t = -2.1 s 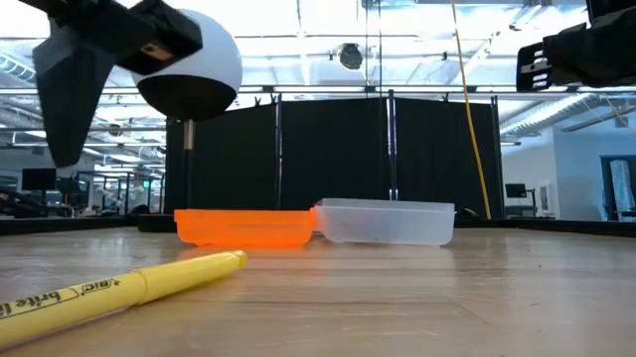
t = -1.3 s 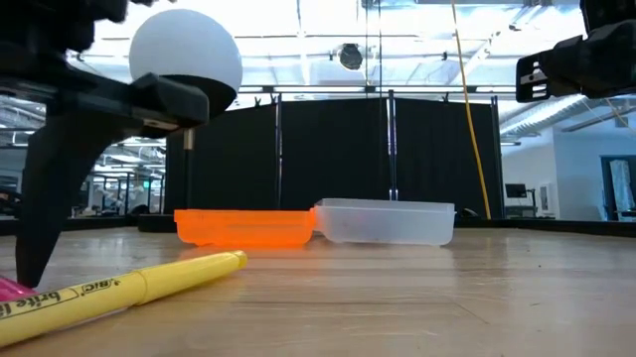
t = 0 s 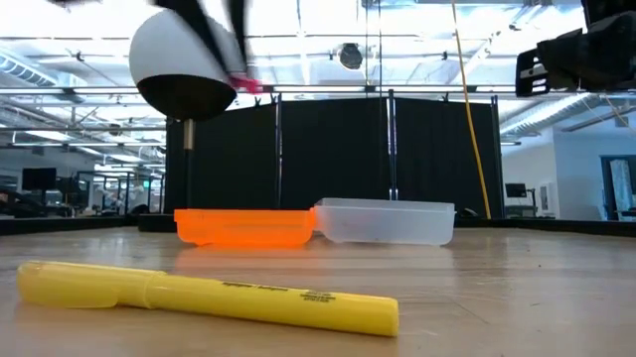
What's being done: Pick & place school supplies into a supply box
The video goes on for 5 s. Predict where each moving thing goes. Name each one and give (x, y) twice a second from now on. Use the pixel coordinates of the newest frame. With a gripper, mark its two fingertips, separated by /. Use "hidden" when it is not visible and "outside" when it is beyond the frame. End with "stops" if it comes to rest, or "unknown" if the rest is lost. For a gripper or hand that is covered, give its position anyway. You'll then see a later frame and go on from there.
pink highlighter: (241, 82) (348, 125) (362, 168) hidden hidden hidden hidden hidden hidden hidden hidden
robot's left gripper: (234, 83)/(227, 85) (352, 128)/(347, 130) (380, 157)/(376, 159) (357, 214)/(353, 216) (364, 204)/(348, 211) (318, 16)/(310, 21) outside (160, 18)/(160, 18) (127, 55)/(127, 55) (161, 99)/(161, 98) (160, 111)/(159, 110)
robot's right gripper: (549, 48)/(549, 48) (548, 40)/(548, 40) (549, 29)/(549, 29) (549, 33)/(549, 33) (550, 43)/(550, 43) (550, 44)/(550, 44) (550, 49)/(550, 49) (548, 46)/(548, 46) (525, 70)/(525, 70) (499, 52)/(499, 52) outside

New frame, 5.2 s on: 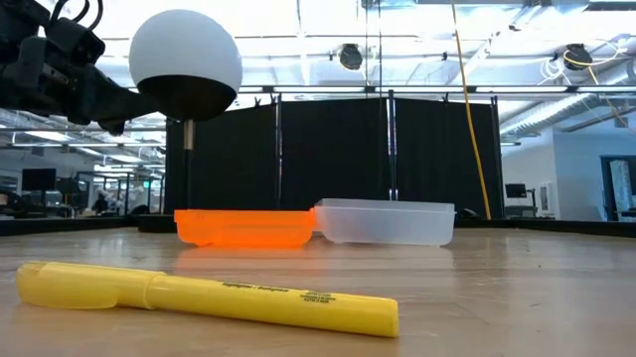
yellow highlighter: (207, 297) (207, 297) (207, 297) (200, 293) (187, 289) (235, 144) hidden (369, 154) (373, 189) hidden hidden
robot's left gripper: (161, 107)/(160, 107) (161, 108)/(160, 106) (161, 108)/(160, 107) (161, 108)/(159, 107) (160, 112)/(159, 111) (160, 111)/(159, 110) (162, 99)/(161, 98) (163, 90)/(162, 89) (166, 85)/(165, 83) stops
robot's right gripper: outside (73, 20)/(137, 76) (134, 209)/(204, 231) outside/(273, 344) outside (269, 283)/(272, 284) (353, 26)/(355, 28) (366, 164)/(369, 165) (375, 199)/(377, 200) (381, 226)/(383, 228) (374, 218)/(387, 224)

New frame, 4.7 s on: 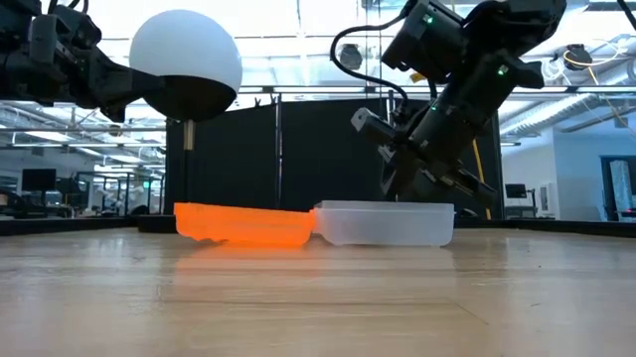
robot's left gripper: (166, 84)/(165, 83) (158, 78)/(157, 77) (134, 78)/(131, 77) (127, 58)/(127, 58) (144, 50)/(144, 50) (128, 42)/(128, 42) (128, 71)/(127, 71) (131, 79)/(131, 79) (133, 86)/(132, 86) (141, 96)/(136, 94) (142, 103)/(137, 102)
robot's right gripper: (376, 222)/(387, 228) (371, 192)/(382, 198) (406, 89)/(406, 92) (483, 62)/(483, 62) (495, 79)/(495, 79) (519, 53)/(519, 53) (516, 80)/(516, 80) (516, 84)/(516, 84) (512, 87)/(512, 87) (517, 88)/(517, 88) (510, 89)/(510, 89)

